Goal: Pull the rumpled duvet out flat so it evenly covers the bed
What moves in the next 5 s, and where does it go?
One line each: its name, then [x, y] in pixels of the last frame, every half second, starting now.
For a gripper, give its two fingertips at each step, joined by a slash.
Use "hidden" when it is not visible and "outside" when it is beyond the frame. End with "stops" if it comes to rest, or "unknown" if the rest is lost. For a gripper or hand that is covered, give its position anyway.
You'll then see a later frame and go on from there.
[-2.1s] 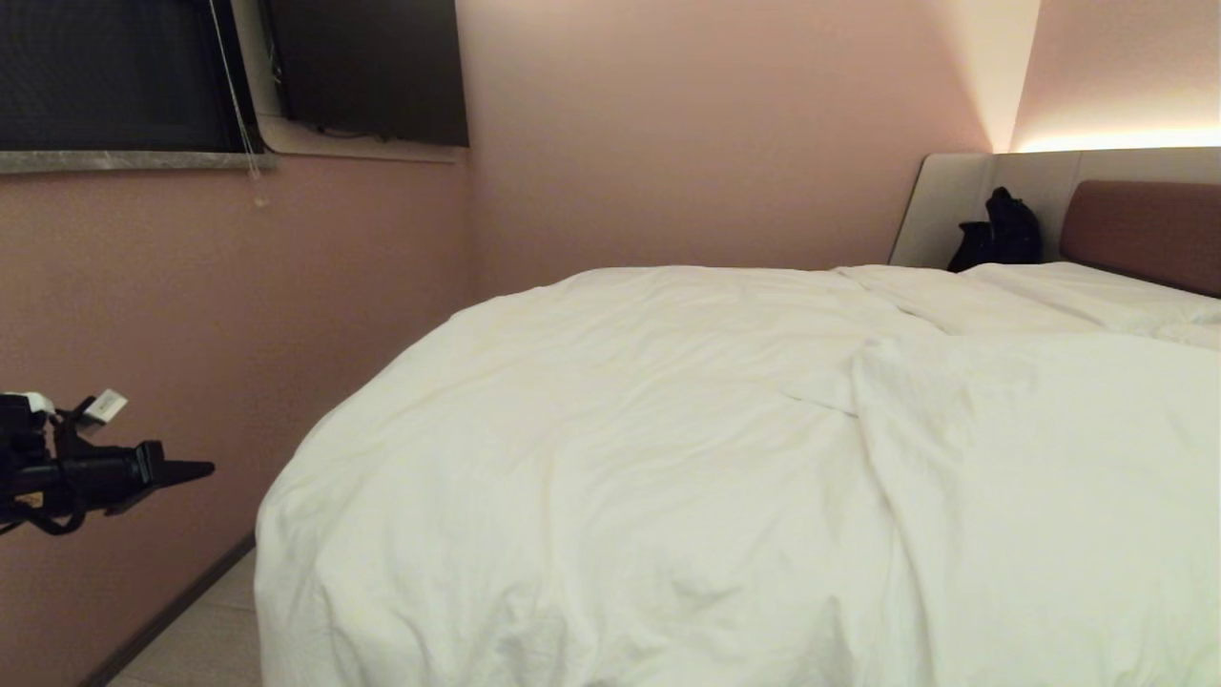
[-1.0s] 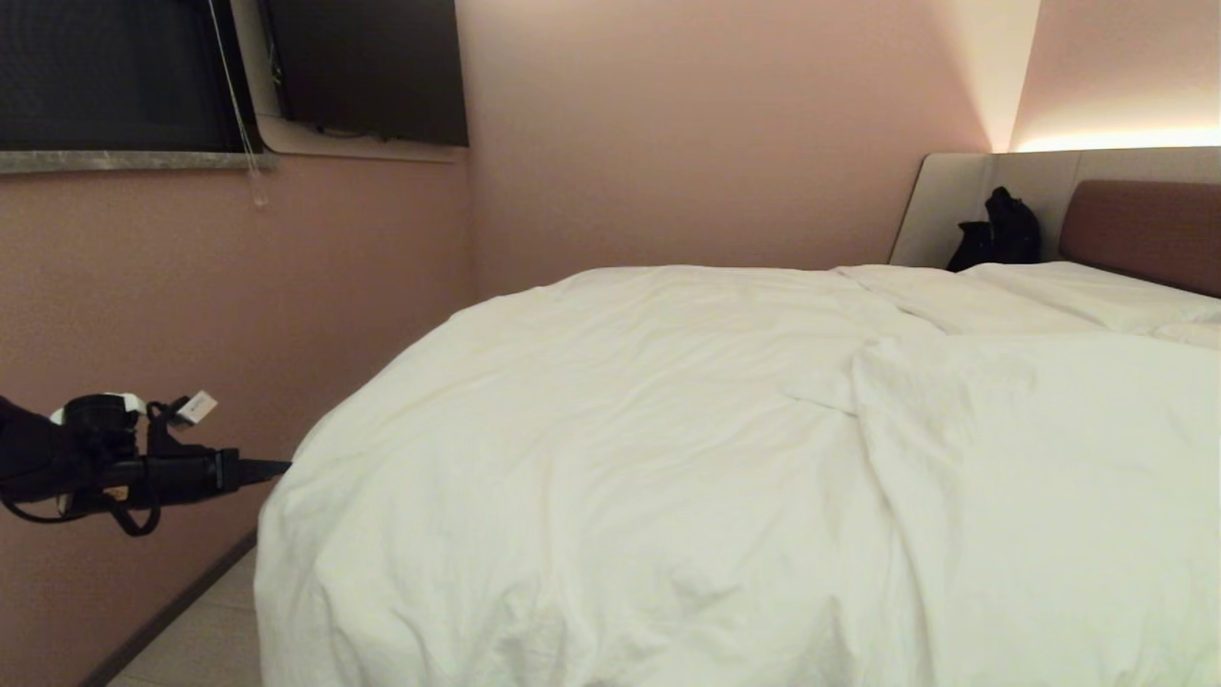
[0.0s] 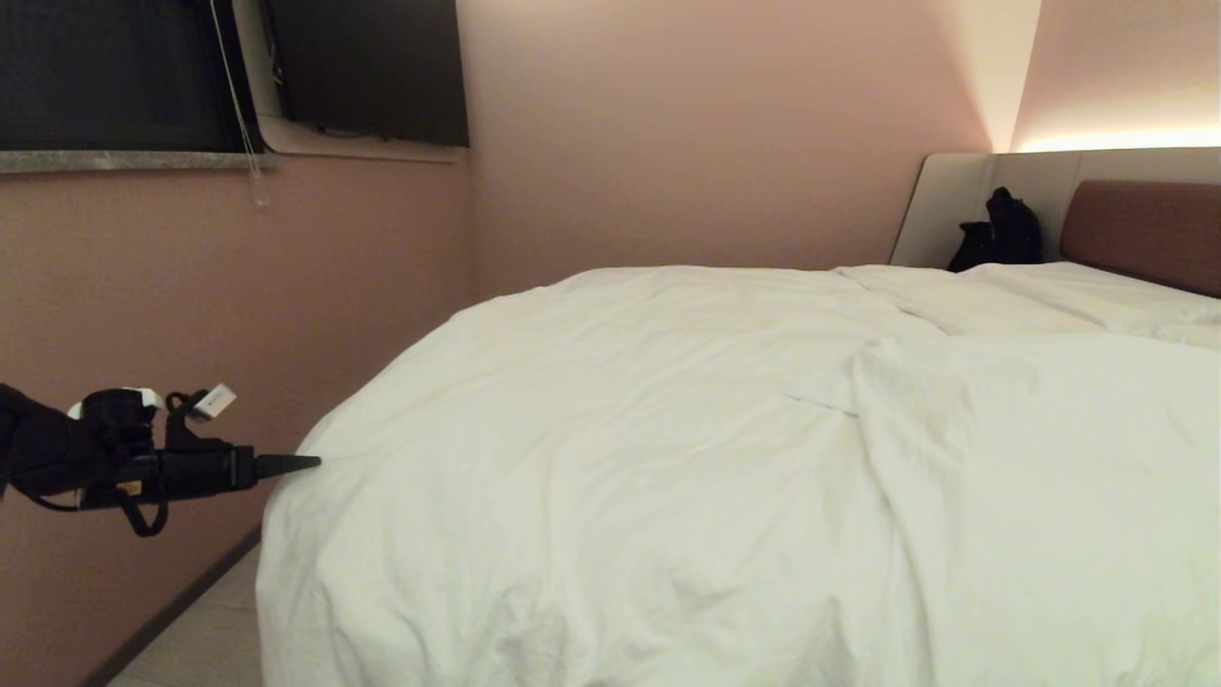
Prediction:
white duvet: [748, 492] [748, 492] [748, 492] [748, 492] [744, 492] [718, 489] [713, 490] [738, 493] stops
robot's left gripper: [298, 463]/[331, 457] [312, 467]/[352, 464] [320, 473]/[352, 474] [336, 472]/[338, 472] [315, 467]/[317, 467] [241, 419]/[244, 419] [240, 425]/[242, 425] [236, 439]/[270, 434] [200, 395]/[255, 388] [15, 256]/[115, 231] outside

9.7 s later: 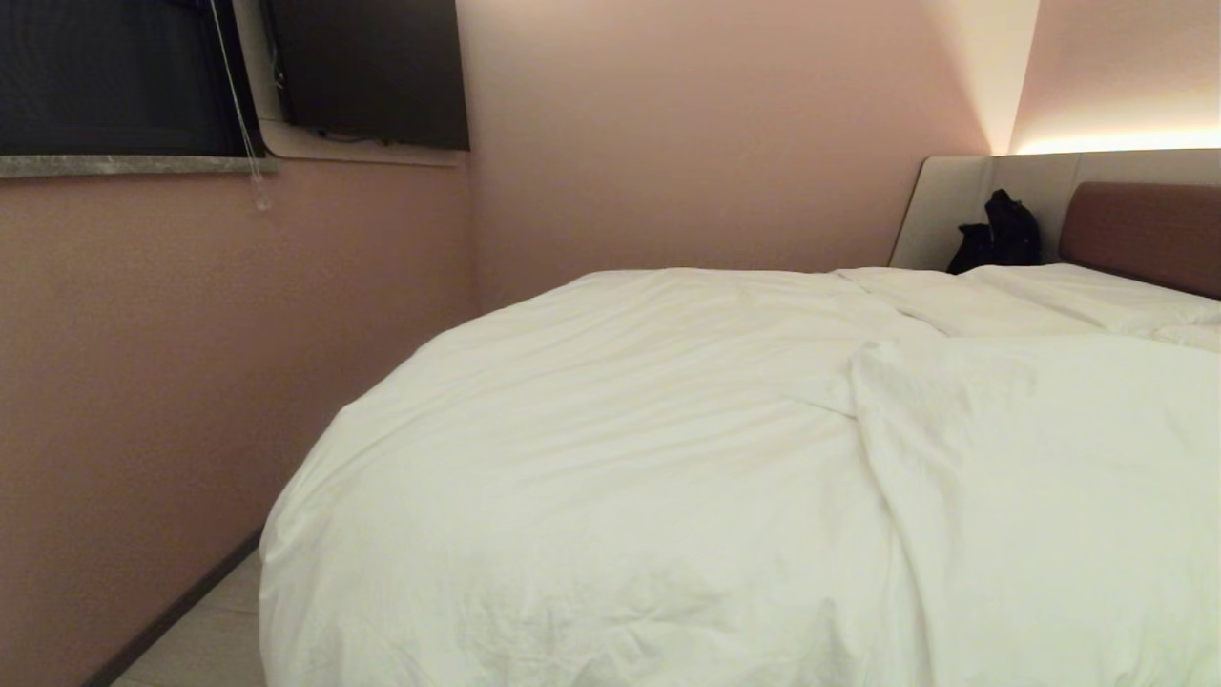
white duvet: [748, 494] [748, 494] [748, 494] [750, 494] [754, 491] [756, 489] [735, 486] [683, 482] [626, 481] [572, 481] [525, 481]

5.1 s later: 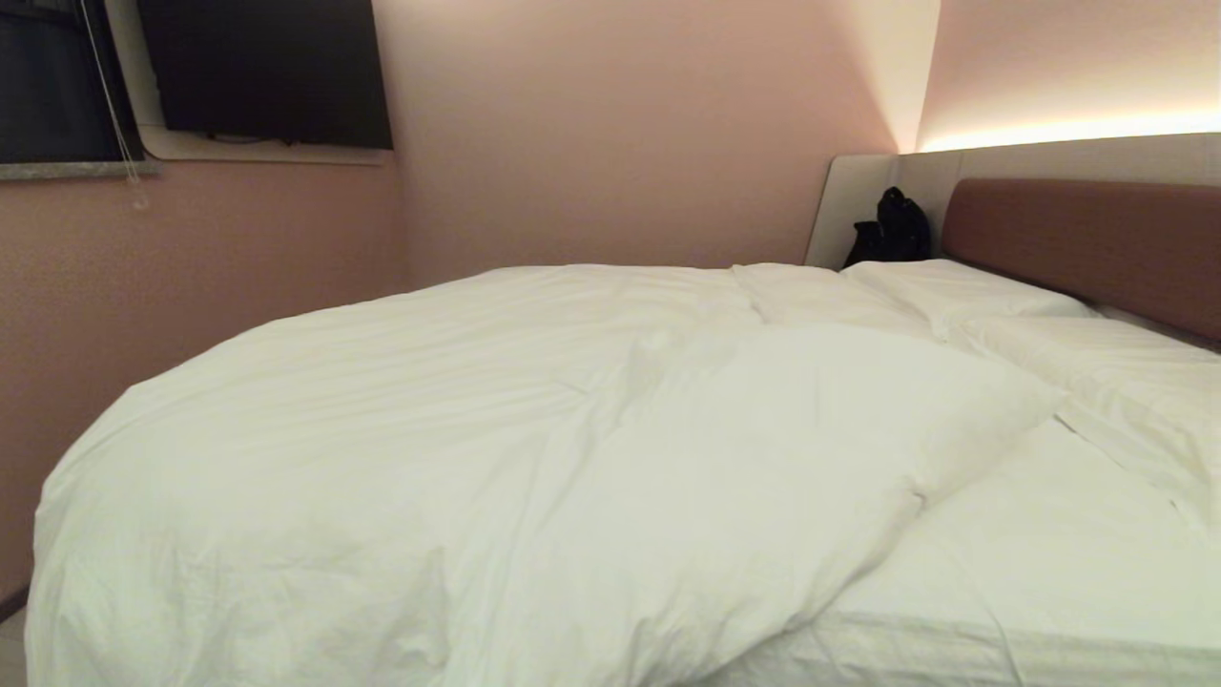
robot's right gripper: outside outside outside outside outside [1115, 455]/[1116, 455] [913, 324]/[914, 324] [836, 367]/[836, 367] [817, 390]/[818, 389] [795, 403]/[831, 397] [776, 418]/[828, 403]

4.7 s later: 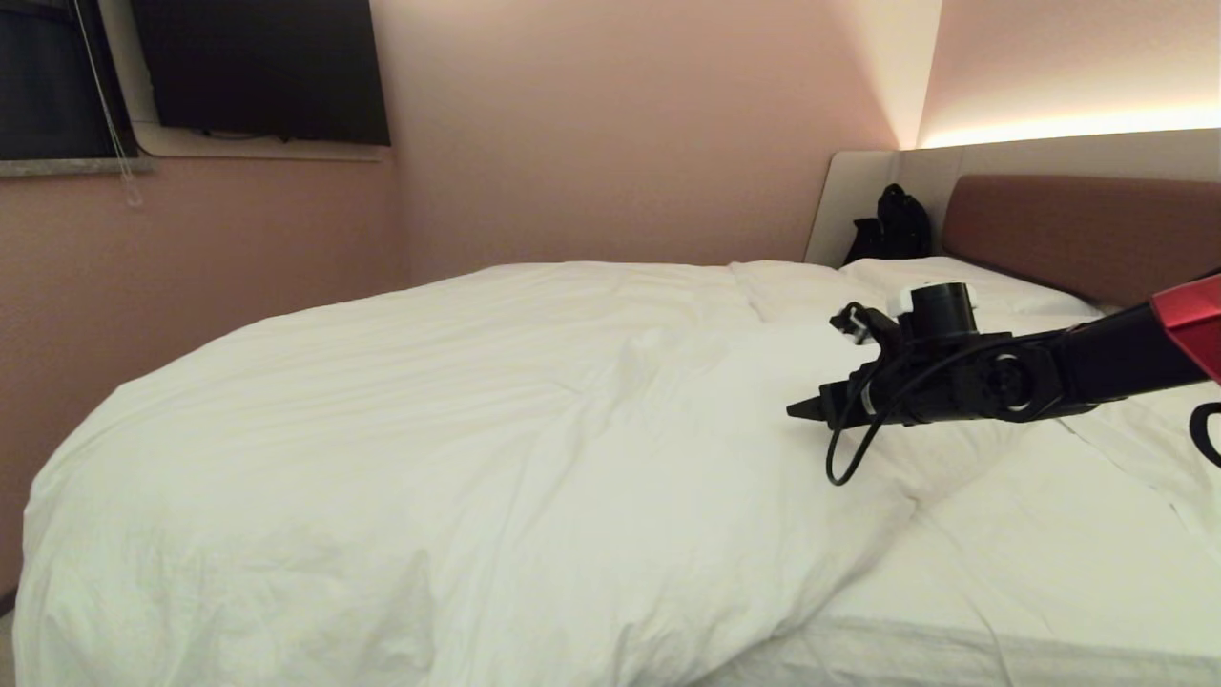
robot's right gripper: [789, 410]/[834, 400] [766, 440]/[819, 423] [752, 478]/[803, 460] [766, 477]/[796, 467] [797, 456]/[798, 456] [825, 433]/[825, 433] [833, 396]/[834, 396] [787, 354]/[809, 350] [772, 387]/[820, 380] [773, 451]/[831, 444] [774, 499]/[834, 490]

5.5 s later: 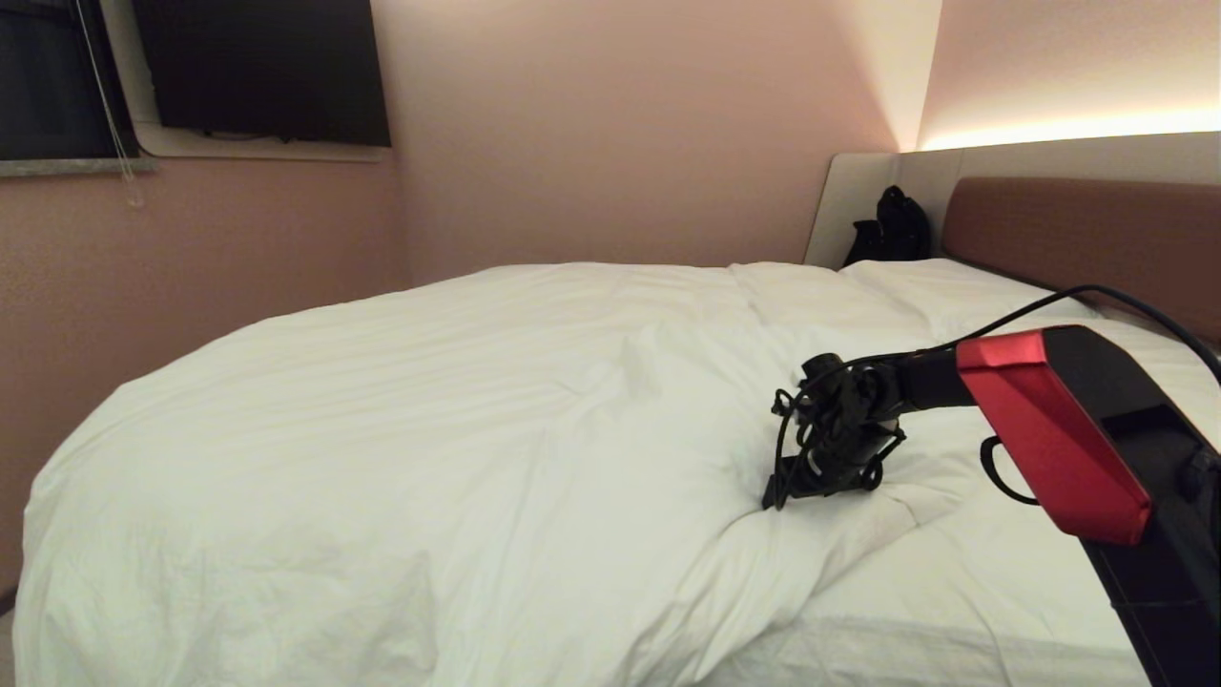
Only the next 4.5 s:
white duvet: [511, 481] [511, 481] [511, 481] [511, 481] [512, 481] [514, 481] [532, 487] [549, 494] stops
robot's right gripper: [774, 510]/[834, 500] [786, 520]/[826, 512] [792, 518]/[819, 513] [801, 502]/[810, 501] [809, 479]/[810, 479] [838, 478]/[840, 477] [952, 529]/[954, 529] [1005, 613]/[1016, 613] [950, 541]/[1008, 537] [885, 391]/[956, 386]

